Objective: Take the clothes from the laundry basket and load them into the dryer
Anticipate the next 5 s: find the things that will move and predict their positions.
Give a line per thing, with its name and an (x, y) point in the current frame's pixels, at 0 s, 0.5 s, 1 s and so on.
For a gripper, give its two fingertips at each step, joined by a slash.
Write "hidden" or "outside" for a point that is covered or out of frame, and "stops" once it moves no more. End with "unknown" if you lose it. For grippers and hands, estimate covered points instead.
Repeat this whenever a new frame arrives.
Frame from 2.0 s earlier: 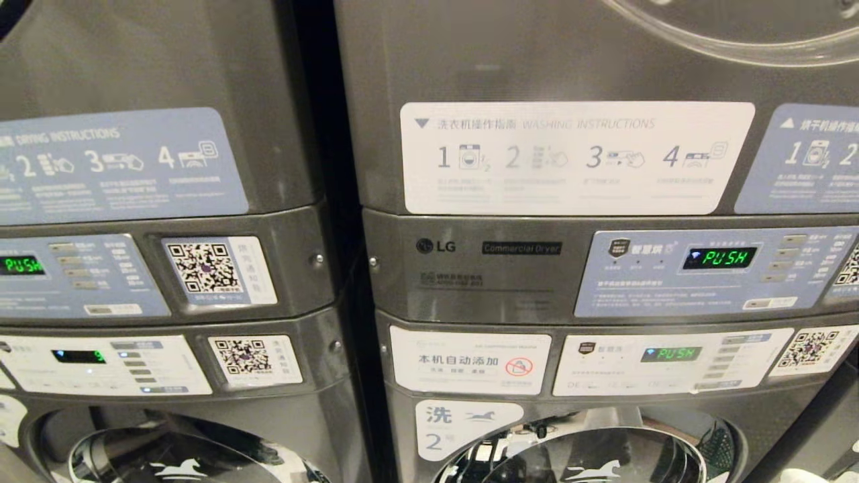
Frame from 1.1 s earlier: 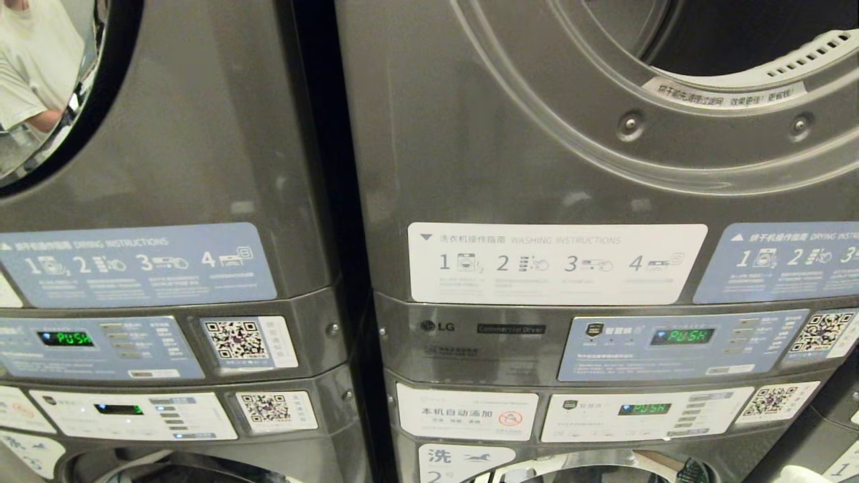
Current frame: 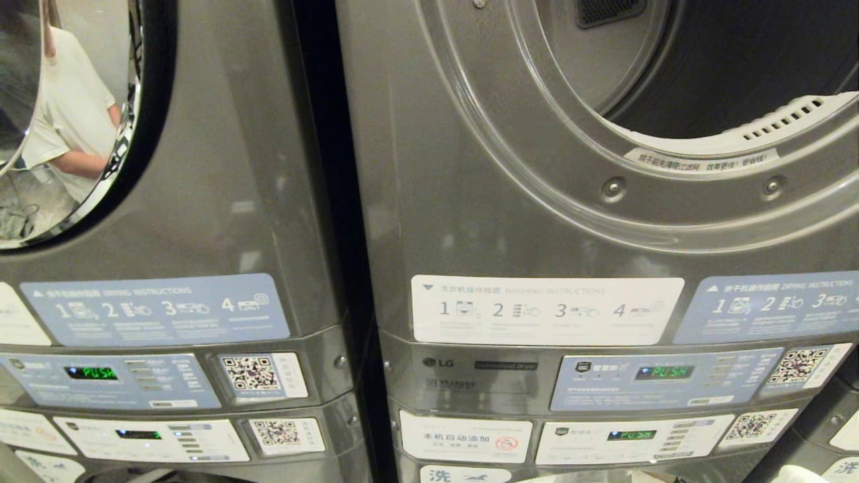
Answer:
white T-shirt: hidden hidden hidden hidden hidden hidden hidden hidden hidden (799, 280) (758, 221)

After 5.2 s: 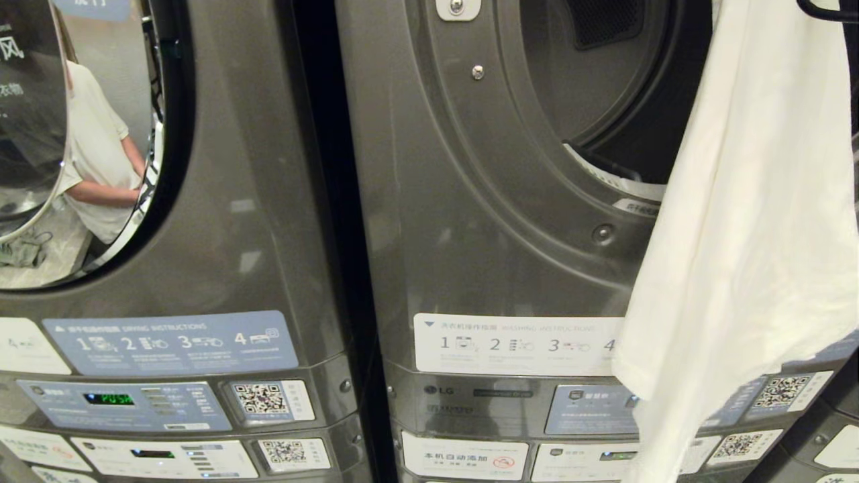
white T-shirt: (750, 221) (741, 221) (725, 235) (718, 244) (715, 252) (715, 282) stops
right gripper: outside outside (695, 3)/(703, 0) (671, 19)/(681, 14) (658, 36)/(668, 31) (644, 35)/(709, 27) (657, 17)/(729, 13) (668, 1)/(744, 0) (725, 5)/(795, 3) outside outside

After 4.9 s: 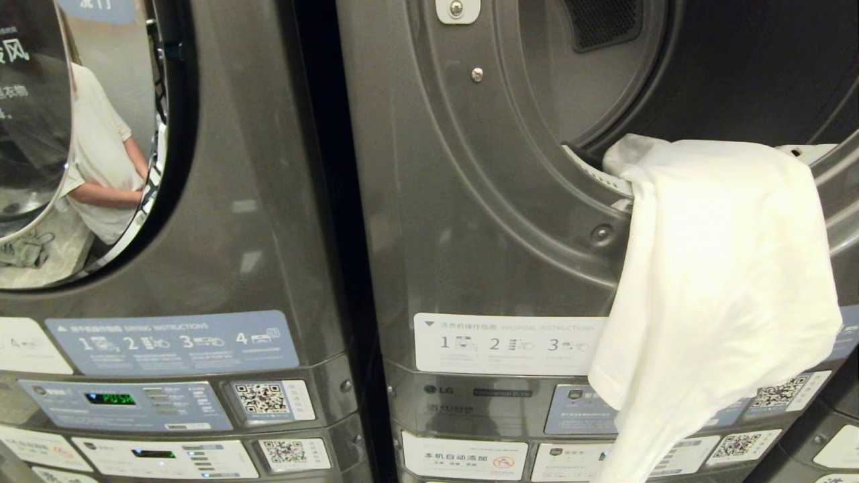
white T-shirt: (715, 284) (715, 284) (715, 284) (713, 284) (711, 284) (710, 284) (709, 282) (720, 266) (717, 200) (672, 87) (662, 85)
right gripper: outside outside (740, 381)/(813, 369) (703, 370)/(762, 355) (671, 359)/(717, 342) (668, 356)/(711, 340) (681, 350)/(697, 343) (706, 304)/(713, 300) (712, 193)/(718, 187) (662, 52)/(669, 46) (644, 35)/(652, 30)

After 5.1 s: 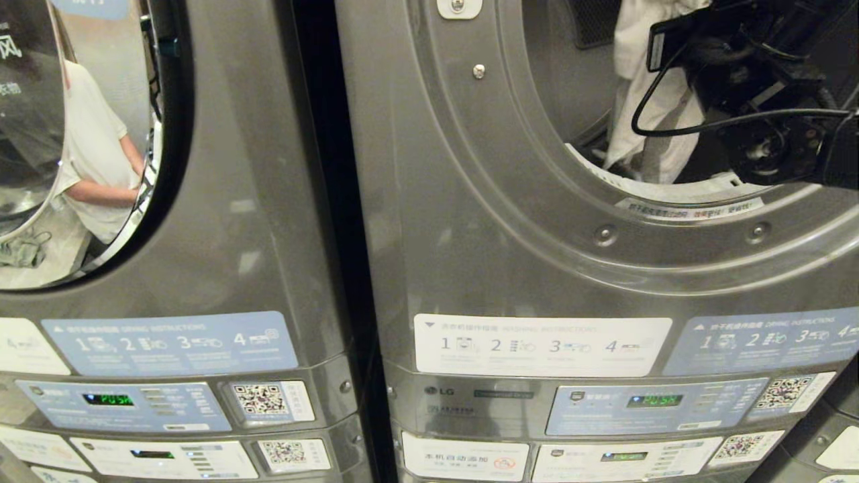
white T-shirt: (660, 87) (651, 135) (650, 151) (650, 152) (650, 152) (650, 152) (650, 152) (650, 152) (650, 152) (650, 152) (630, 142)
right gripper: (640, 40)/(648, 35) (636, 39)/(684, 33) (631, 32)/(685, 33) (638, 119)/(656, 115) (727, 178)/(732, 170) (827, 233)/(831, 224) outside outside outside outside outside

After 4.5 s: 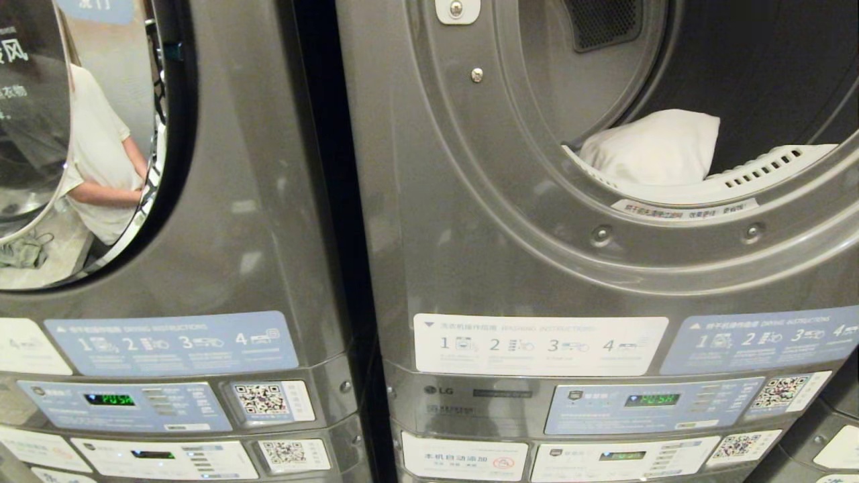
white T-shirt: (650, 152) (628, 142) (608, 133) (599, 131) (582, 129) (544, 129) (503, 128) (461, 127) (419, 128) (375, 129) (339, 130)
round glass dryer door: hidden hidden (852, 93) (842, 90) (829, 86) (809, 80) (787, 75) (760, 69) (722, 62) (670, 56) (626, 53)

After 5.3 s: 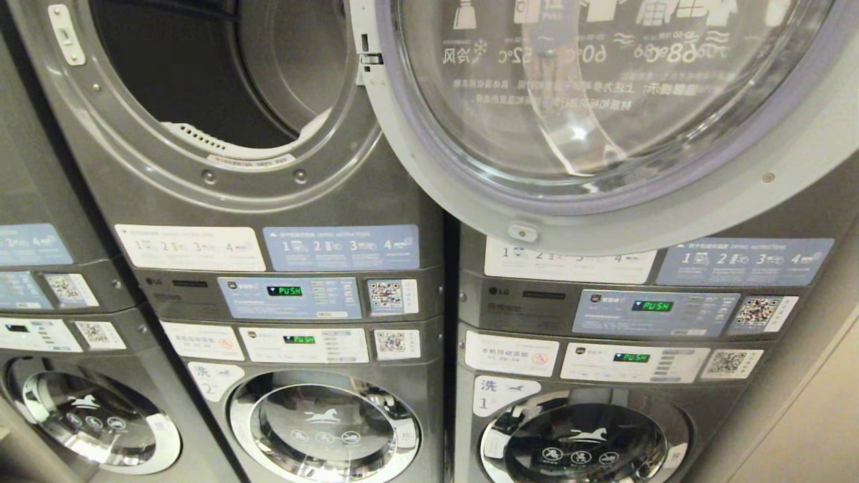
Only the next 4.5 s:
white T-shirt: (323, 131) (326, 137) (333, 160) (337, 170) stops
round glass dryer door: (608, 51) (601, 55) (595, 80) (592, 91) (592, 91) (592, 91) (591, 93) (588, 94) (567, 97) (491, 104)
right gripper: outside outside outside (811, 162)/(817, 153) (763, 166)/(770, 156) (751, 169)/(758, 160) (752, 185)/(760, 175) (745, 200)/(756, 188) (699, 189)/(710, 174) (597, 140)/(611, 124)

